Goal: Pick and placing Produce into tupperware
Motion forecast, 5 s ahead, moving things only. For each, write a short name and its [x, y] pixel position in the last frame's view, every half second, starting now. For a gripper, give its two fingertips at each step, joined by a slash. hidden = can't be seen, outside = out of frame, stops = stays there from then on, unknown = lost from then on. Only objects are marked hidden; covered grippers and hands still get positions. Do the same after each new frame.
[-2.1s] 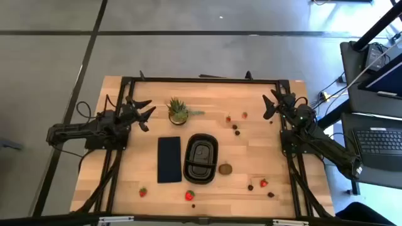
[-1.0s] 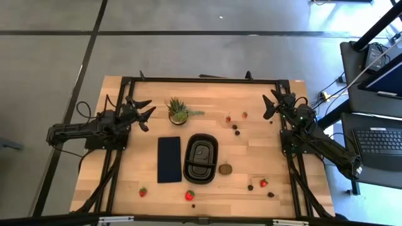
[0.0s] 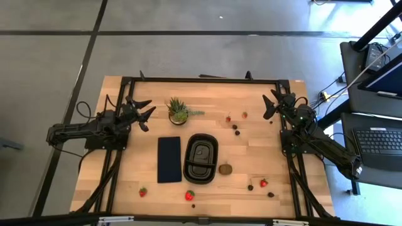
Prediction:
robot's right gripper: [263, 95]/[271, 90] [263, 95]/[271, 90] [263, 95]/[271, 90] [265, 93]/[271, 89] [263, 98]/[267, 91] [261, 99]/[265, 92] [250, 101]/[256, 97] [242, 116]/[250, 113] [240, 118]/[248, 115] [239, 119]/[247, 115] [241, 118]/[245, 116]

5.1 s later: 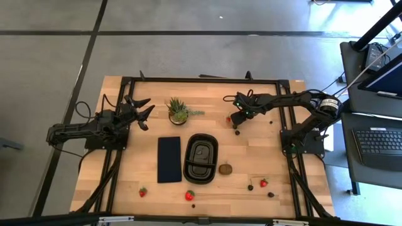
small red strawberry: hidden hidden [210, 134] hidden hidden hidden [198, 150] stops
robot's right gripper: [241, 118]/[245, 116] [234, 117]/[237, 116] [207, 139]/[209, 136] [200, 152]/[201, 148] [200, 150]/[201, 147] [199, 151]/[202, 144] [206, 148]/[210, 139] [231, 132]/[239, 125] [234, 136]/[242, 130] [233, 136]/[242, 131] [234, 136]/[240, 132]

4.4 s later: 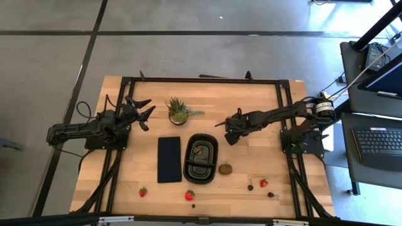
robot's right gripper: [233, 136]/[241, 130] [234, 136]/[240, 131] [235, 135]/[239, 133] [229, 136]/[232, 133] [206, 143]/[208, 139] [205, 150]/[206, 146] [204, 151]/[207, 144] [221, 137]/[227, 130] [231, 128]/[238, 122] [232, 130]/[237, 126] [233, 129]/[237, 126]

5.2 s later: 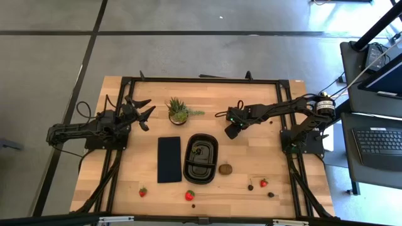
robot's right gripper: [233, 129]/[236, 127] [221, 132]/[223, 130] [205, 144]/[207, 141] [204, 149]/[206, 145] [204, 149]/[206, 145] [204, 153]/[206, 147] [208, 143]/[213, 135] [221, 124]/[228, 118] [224, 122]/[231, 117] stops

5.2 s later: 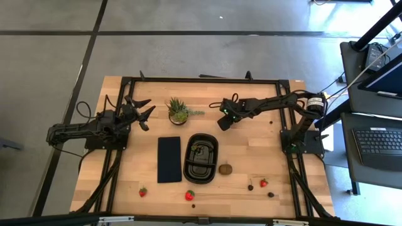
robot's right gripper: [226, 122]/[230, 120] [219, 127]/[222, 123] [201, 149]/[203, 145] [203, 152]/[204, 148] [203, 155]/[205, 149] [208, 147]/[215, 137] [240, 120]/[253, 114] [265, 127]/[278, 128] [261, 125]/[274, 127] [262, 121]/[275, 124] [258, 121]/[271, 124]

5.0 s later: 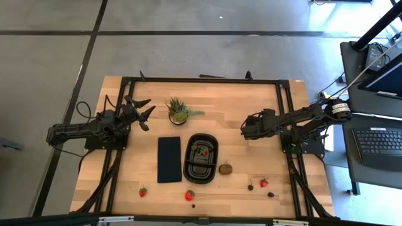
robot's right gripper: [258, 121]/[271, 124] [258, 122]/[270, 126] [258, 122]/[270, 127] [262, 119]/[273, 124] [265, 119]/[276, 125] [265, 118]/[275, 125] [267, 120]/[274, 124] [268, 120]/[272, 123] [269, 121]/[271, 123] [265, 121]/[267, 122] [220, 117]/[222, 116]

